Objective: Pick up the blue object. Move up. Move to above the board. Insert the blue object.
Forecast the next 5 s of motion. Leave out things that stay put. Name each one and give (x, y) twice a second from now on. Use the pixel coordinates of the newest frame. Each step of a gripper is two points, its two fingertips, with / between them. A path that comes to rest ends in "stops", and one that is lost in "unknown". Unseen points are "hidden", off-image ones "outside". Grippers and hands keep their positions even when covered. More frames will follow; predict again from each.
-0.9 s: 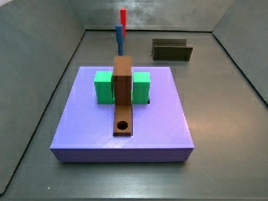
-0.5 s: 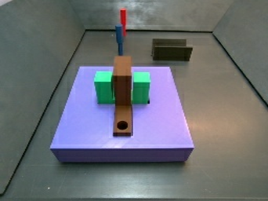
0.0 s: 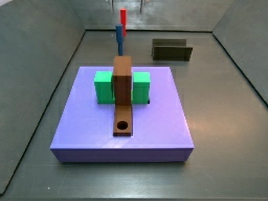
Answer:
gripper: (141, 12)/(113, 12) (136, 24)/(109, 22) (131, 30)/(105, 28) (125, 34)/(109, 33) (124, 33)/(112, 33) (123, 34)/(112, 33) (122, 34)/(110, 33) (122, 10)/(109, 10) outside outside outside

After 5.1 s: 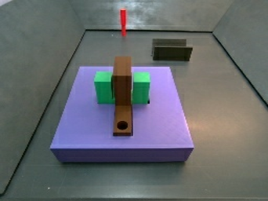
blue hexagonal peg: hidden (120, 0) (107, 32) (109, 71) (121, 94) (123, 100) (120, 101) (125, 102) (124, 102) (125, 108) (126, 114)
gripper: outside outside (114, 18)/(79, 19) (123, 69)/(92, 67) (135, 92)/(109, 86) (136, 97)/(111, 90) (133, 99)/(108, 92) (140, 99)/(116, 93) (137, 99)/(114, 93) (139, 106)/(116, 100) (138, 114)/(117, 108)

